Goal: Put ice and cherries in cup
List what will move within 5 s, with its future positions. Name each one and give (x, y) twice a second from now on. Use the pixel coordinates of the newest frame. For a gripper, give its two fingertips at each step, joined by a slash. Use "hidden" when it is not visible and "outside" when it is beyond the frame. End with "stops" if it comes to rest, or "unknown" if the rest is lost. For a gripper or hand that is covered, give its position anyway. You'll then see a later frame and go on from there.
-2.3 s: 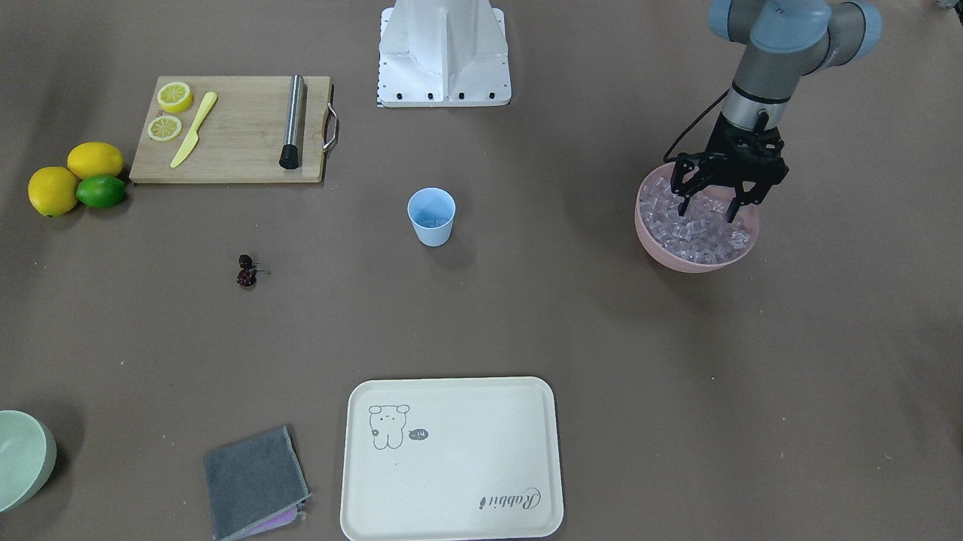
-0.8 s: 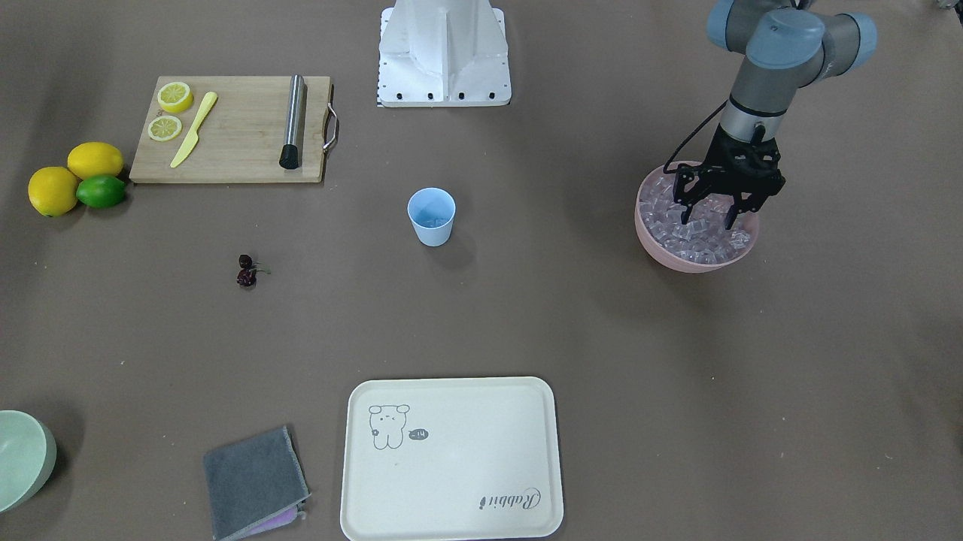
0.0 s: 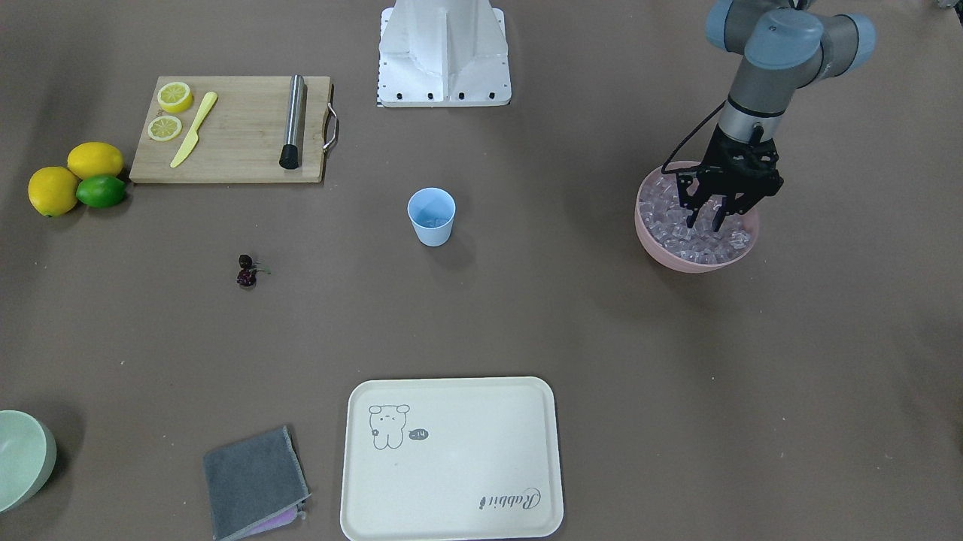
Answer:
clear ice cube: (703, 219) (702, 219) (701, 219) (700, 219) (701, 218) (707, 219) (683, 218) (594, 210) (504, 202) (436, 199) (433, 214)
robot's left gripper: (717, 229)/(689, 225) (713, 230)/(690, 226) (713, 228)/(688, 225) (708, 226)/(683, 223) (701, 225)/(686, 222) (723, 223)/(707, 221) (687, 230)/(670, 226) (522, 212)/(506, 204) (446, 195)/(431, 187) stops

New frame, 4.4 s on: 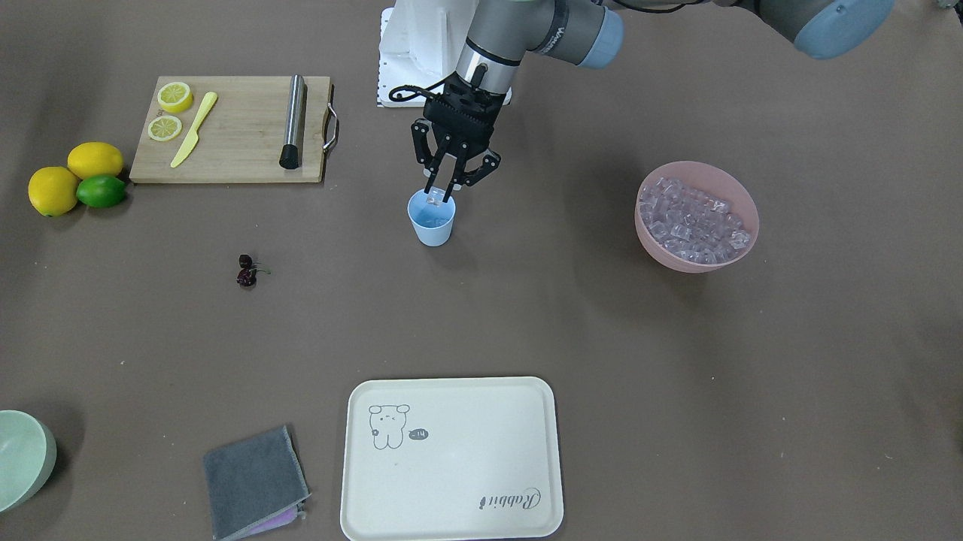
clear ice cube: (436, 195) (434, 210) (432, 221) stops
pair of dark red cherries: (247, 272) (247, 272) (247, 272) (247, 272) (247, 272) (247, 272) (247, 272) (247, 272) (247, 272) (255, 265) (270, 251)
robot's left gripper: (444, 198)/(430, 191) (445, 197)/(429, 189) (469, 199)/(419, 175) (552, 229)/(494, 208) (684, 277)/(617, 267) (894, 271)/(826, 266) outside/(898, 241) outside/(927, 226) outside/(933, 220) stops
robot's right gripper: outside outside outside outside (59, 230)/outside (223, 234)/(160, 251) (270, 253)/(215, 267) (273, 267)/(221, 280) (264, 263)/(222, 272) (255, 260)/(247, 262) (261, 245)/(254, 247)

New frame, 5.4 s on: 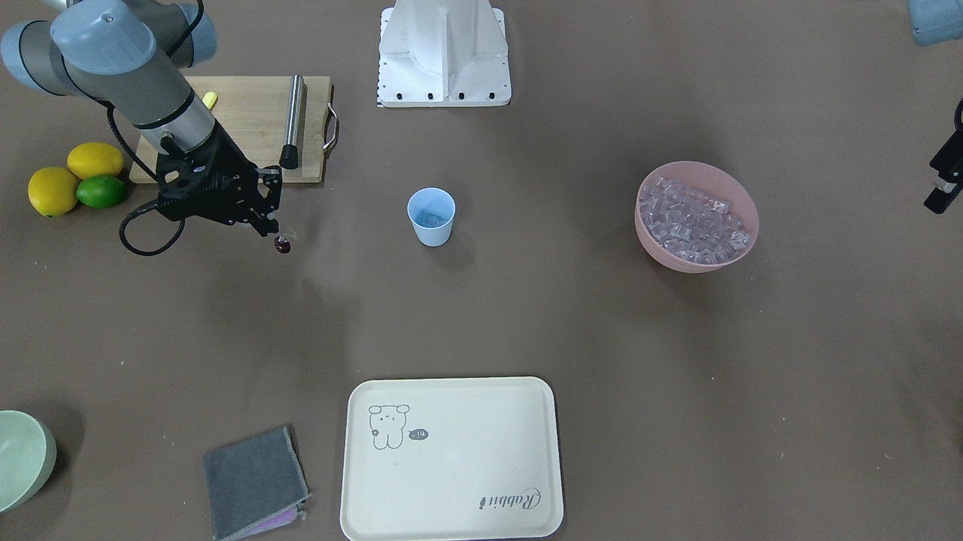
pair of dark red cherries: (281, 240) (347, 216) (411, 192) (421, 198) (428, 204) (428, 213) (429, 221) stops
robot's left gripper: outside/(935, 211) outside/(942, 208) outside/(955, 201) outside/(956, 201) outside/(957, 203) outside/(955, 208) outside/(945, 199) outside/(960, 178) outside outside outside
robot's right gripper: (276, 227)/(269, 230) (356, 197)/(348, 200) (409, 176)/(402, 179) (426, 176)/(419, 179) (430, 187)/(423, 190) (451, 188)/(419, 201) (411, 191)/(354, 204) (244, 207)/(177, 210) outside outside outside

